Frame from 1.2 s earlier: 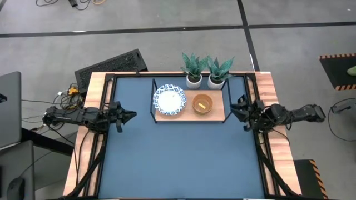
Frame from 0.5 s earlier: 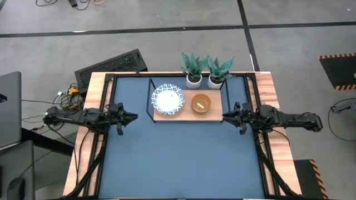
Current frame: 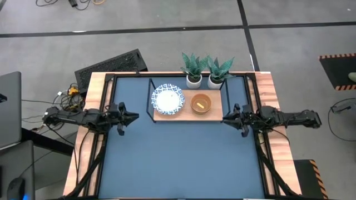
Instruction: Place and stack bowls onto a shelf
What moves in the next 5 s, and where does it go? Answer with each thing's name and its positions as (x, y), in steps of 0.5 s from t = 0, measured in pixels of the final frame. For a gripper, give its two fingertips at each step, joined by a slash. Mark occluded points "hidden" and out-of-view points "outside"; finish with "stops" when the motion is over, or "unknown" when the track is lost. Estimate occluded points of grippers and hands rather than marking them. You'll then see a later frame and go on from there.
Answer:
robot's right gripper: (224, 122)/(223, 118) (226, 129)/(224, 125) stops

